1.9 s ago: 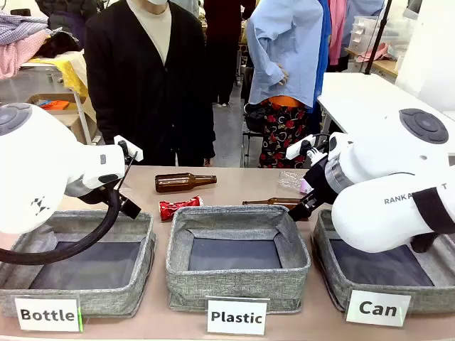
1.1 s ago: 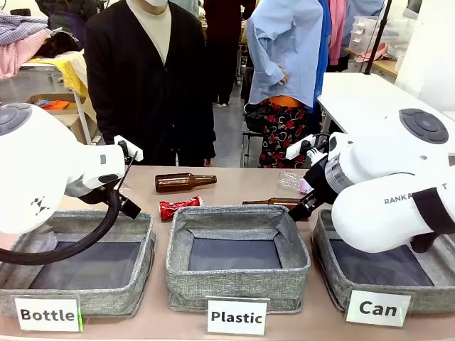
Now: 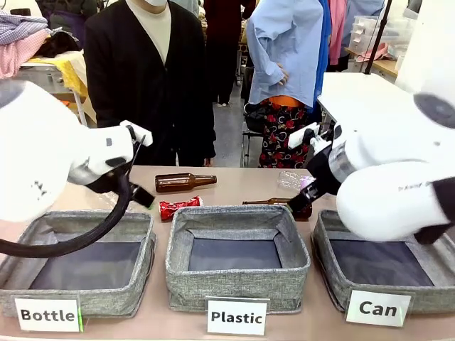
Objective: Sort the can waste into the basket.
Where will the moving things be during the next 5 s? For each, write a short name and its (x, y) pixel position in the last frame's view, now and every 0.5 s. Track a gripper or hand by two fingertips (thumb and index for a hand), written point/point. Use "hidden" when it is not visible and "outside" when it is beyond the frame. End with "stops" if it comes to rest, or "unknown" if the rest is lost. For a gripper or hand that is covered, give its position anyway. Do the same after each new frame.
brown glass bottle: (280, 208) (280, 208) (280, 208) (280, 208) (280, 208) (280, 208) (280, 208) (276, 203) (254, 179) (210, 160) (124, 210)
hand on the left: outside outside outside outside (156, 163)/(154, 169) (194, 168)/(197, 172) (241, 174)/(250, 176) (254, 196)/(270, 199) (235, 171)/(246, 183) (194, 151)/(198, 167) (122, 191)/(109, 203)
robot's left gripper: (150, 207)/(124, 192) (122, 139)/(101, 149) outside outside outside outside (65, 120)/(38, 127) (150, 169)/(126, 158) (157, 181)/(135, 168) (111, 158)/(101, 147) outside
robot's right gripper: (313, 190)/(289, 206) (356, 169)/(337, 158) (452, 183)/(452, 148) outside outside stops

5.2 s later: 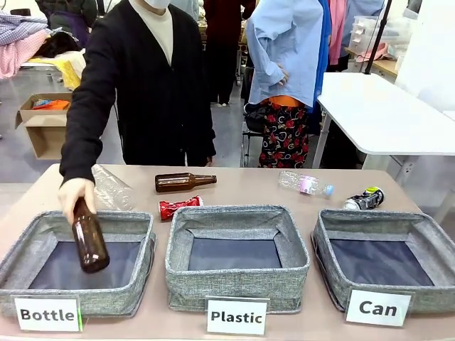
brown glass bottle: (88, 236) (88, 259) (85, 260) (77, 264) (69, 267) stops
hand on the left: (94, 212)/(72, 222) (78, 229)/(68, 242) (159, 123)/(157, 130) outside outside outside outside outside outside outside outside
robot's left gripper: outside outside outside (92, 147)/(73, 135) (156, 197)/(147, 178) (159, 194)/(149, 175) (162, 203)/(160, 180) (169, 211)/(169, 192) (162, 219)/(164, 201) (169, 223)/(169, 204) (173, 224)/(173, 211)

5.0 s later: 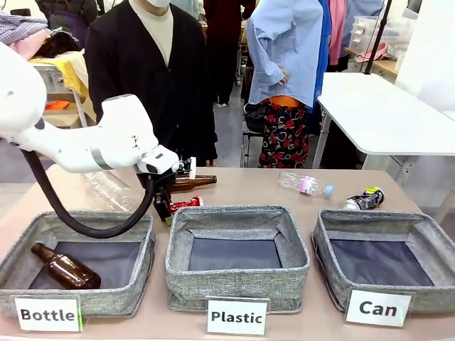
brown glass bottle: (183, 182) (183, 182) (183, 182) (183, 182) (183, 178) (160, 160) (136, 195) (112, 230) (102, 244) stops
crushed red can: (181, 208) (172, 194) (149, 179) (68, 166) (51, 161) (83, 169) hidden hidden hidden hidden (236, 190)
hand on the left: outside outside (173, 157)/(174, 164) (179, 173)/(189, 178) (177, 171)/(185, 186) (151, 153)/(157, 170) (138, 161)/(139, 176) (126, 169)/(121, 182) (153, 135)/(150, 141) (141, 163)/(140, 169) outside
hand on the right: (209, 165)/(214, 168) (209, 165)/(214, 168) (209, 165)/(214, 168) (210, 166)/(214, 168) (210, 166)/(214, 168) (208, 166)/(212, 169) (205, 166)/(209, 169) (202, 166)/(205, 169) (200, 167)/(202, 170) (200, 167)/(203, 170) (203, 165)/(206, 169)
robot's left gripper: (173, 224)/(173, 211) (171, 217)/(171, 212) (153, 194)/(153, 191) (68, 187)/(69, 185) (57, 182)/(57, 181) (85, 193)/(86, 191) outside outside outside (25, 162)/(29, 160) (222, 225)/(224, 223)

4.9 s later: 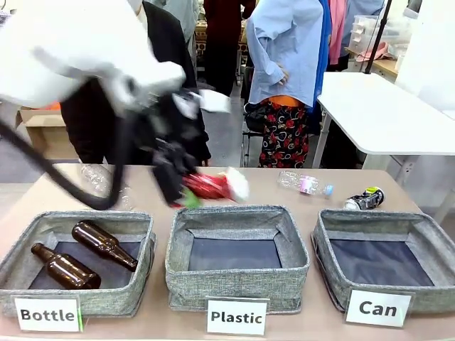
crushed red can: (208, 188) (347, 198) (397, 206) (385, 229) (383, 243) (375, 257) (365, 251) stops
small plastic bottle with pink label and blue cap: (306, 184) (306, 184) (306, 184) hidden hidden hidden hidden (277, 164) (262, 191) (237, 235) (233, 246)
hand on the right: (203, 165)/(206, 168) (204, 166)/(207, 169) outside outside outside outside outside (255, 165)/(264, 169) (246, 181)/(261, 191) (232, 208)/(256, 228) (238, 163)/(246, 174)
robot's left gripper: (192, 212)/(195, 210) (337, 224)/(336, 221) (393, 235)/(391, 230) (374, 256)/(373, 251) (382, 268)/(373, 236) (381, 262)/(374, 234) (382, 258)/(372, 225) (386, 218)/(367, 197) (318, 131)/(302, 137) (61, 158)/(79, 172) outside
robot's right gripper: outside outside outside outside outside outside outside outside outside (426, 236)/(413, 203) (400, 227)/(391, 190)

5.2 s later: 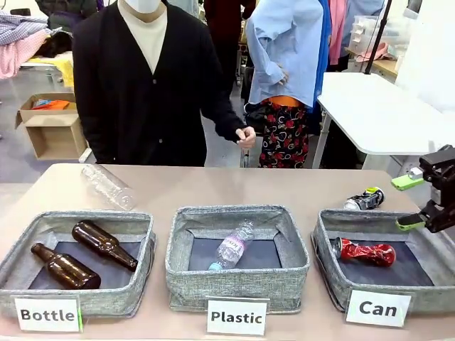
large clear plastic bottle: (108, 187) (108, 187) (108, 187) (108, 187) (108, 187) (108, 187) (115, 178) (131, 172) (170, 207) (209, 241) (232, 263)
hand on the left: outside outside outside outside (154, 134)/(157, 144) (128, 153)/(115, 163) (115, 158)/(94, 168) (128, 150)/(112, 161) (164, 170)/(153, 181) (201, 189)/(194, 202) (200, 165)/(196, 175)
robot's right gripper: (399, 223)/(394, 183) (398, 222)/(393, 183) (398, 223)/(393, 183) (398, 224)/(391, 185) (381, 179)/(350, 160) (414, 183)/(374, 170) (402, 177)/(362, 165) (388, 159)/(360, 165) (384, 155)/(383, 172) (378, 158)/(401, 177) (367, 163)/(394, 182)

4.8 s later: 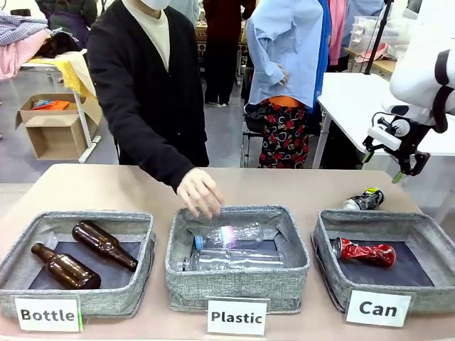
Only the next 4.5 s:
crushed black and yellow can: (364, 200) (364, 200) (364, 200) (362, 201) (360, 201) (359, 202) (364, 192) (385, 172) (404, 206) (406, 216)
hand on the left: (223, 201)/(218, 214) (178, 129)/(173, 136) outside outside outside outside outside outside outside outside
robot's right gripper: (367, 163)/(394, 182) (355, 168)/(382, 186) (351, 183)/(380, 197) (344, 197)/(373, 211) (347, 210)/(363, 217) (349, 210)/(362, 216) (358, 211)/(358, 211) (372, 179)/(372, 179) (404, 218)/(404, 218) (402, 235)/(408, 239)

